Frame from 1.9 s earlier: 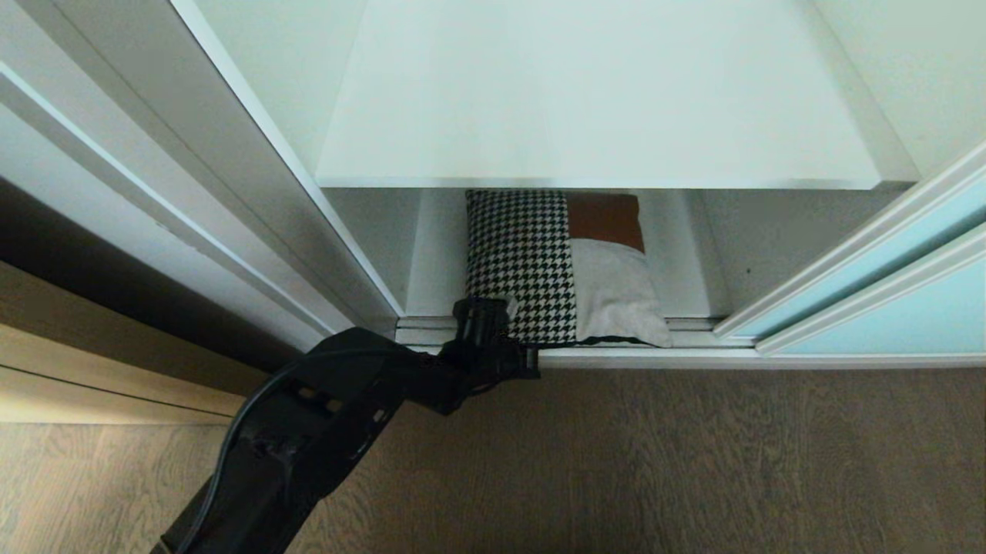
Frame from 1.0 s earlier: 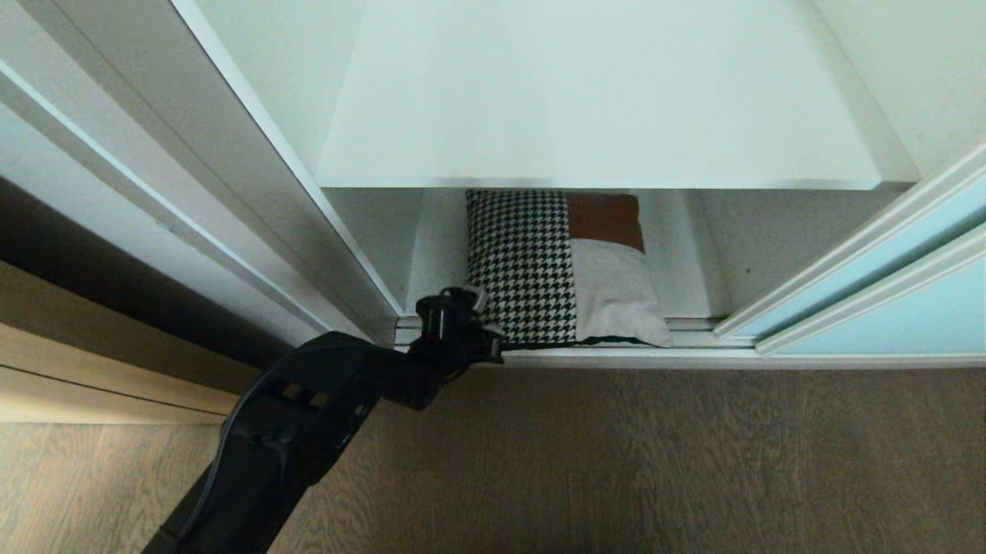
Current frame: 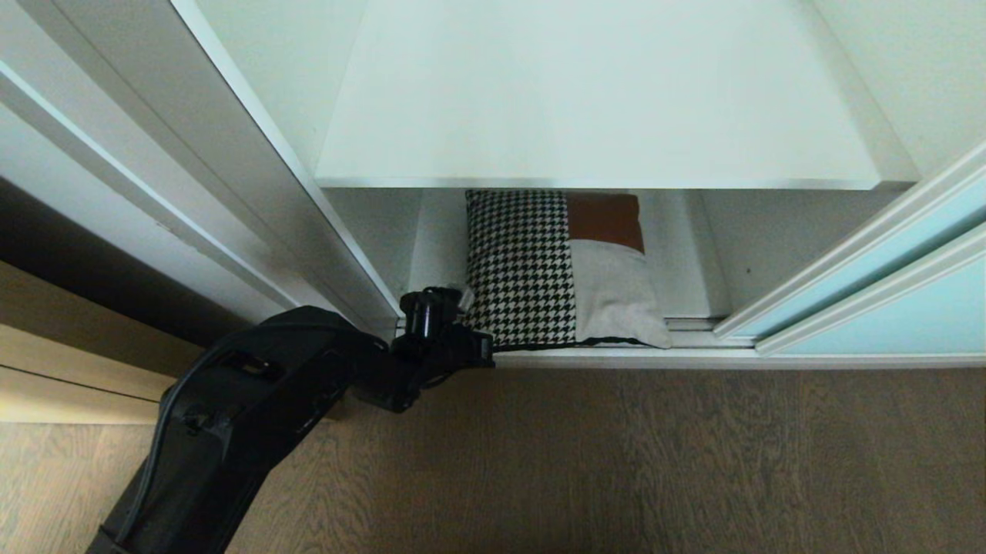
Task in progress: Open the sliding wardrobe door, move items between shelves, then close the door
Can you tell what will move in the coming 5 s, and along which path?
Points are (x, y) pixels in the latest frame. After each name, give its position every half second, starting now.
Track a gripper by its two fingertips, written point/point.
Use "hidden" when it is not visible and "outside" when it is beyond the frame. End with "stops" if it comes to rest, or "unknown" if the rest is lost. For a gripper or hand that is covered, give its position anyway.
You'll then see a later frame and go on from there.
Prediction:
robot's left gripper: (489, 334)/(490, 334) (489, 346)/(489, 346) (489, 335)/(490, 335) (485, 304)/(485, 304) (473, 297)/(474, 297) (512, 325)/(513, 325) (532, 341)/(533, 341) (520, 357)/(521, 357) (504, 329)/(504, 330) (489, 309)/(490, 309) (474, 282)/(475, 282)

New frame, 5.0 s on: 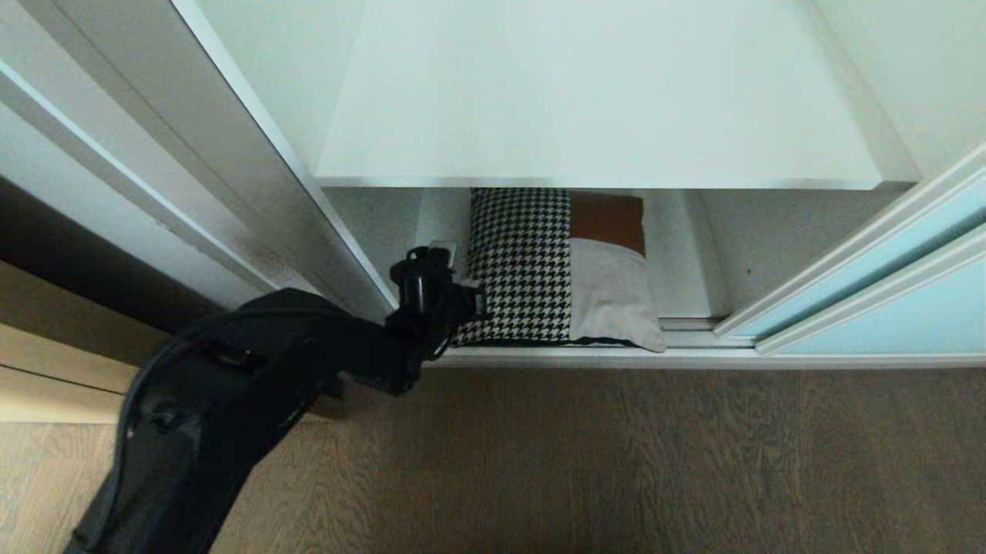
robot's left gripper: (474, 282)/(475, 282) (410, 224)/(411, 224) (229, 262)/(230, 262) (16, 415)/(18, 415) outside outside outside stops

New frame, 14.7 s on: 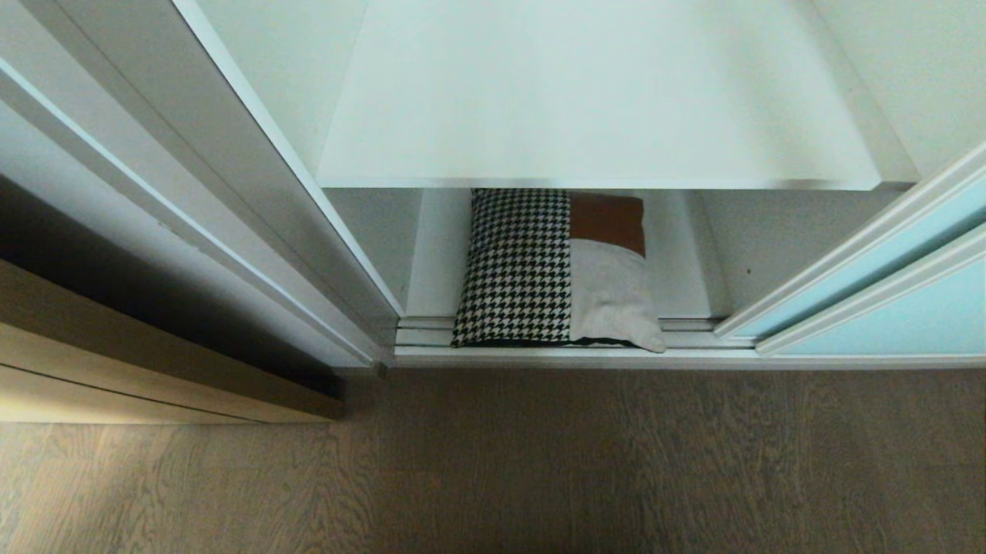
houndstooth, brown and white cushion: (558, 268) (558, 268) (558, 268) (558, 268) (558, 268) (558, 268) (548, 263) (530, 254) (510, 246) (504, 243) (502, 242)
light blue sliding wardrobe door: (907, 311) (907, 311) (907, 311) (907, 311) (900, 299) (887, 279) (862, 247) (827, 207) (784, 185) (745, 176) (723, 171)

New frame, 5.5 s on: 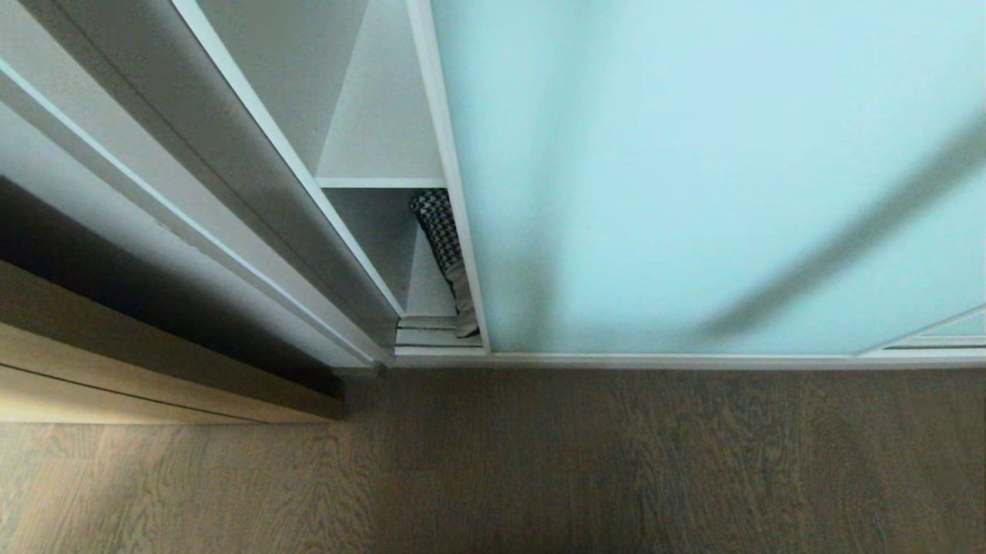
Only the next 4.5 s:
light blue sliding wardrobe door: (713, 169) (713, 169) (713, 169) (713, 169) (713, 169) (713, 169) (712, 169) (702, 168) (686, 166) (665, 163)

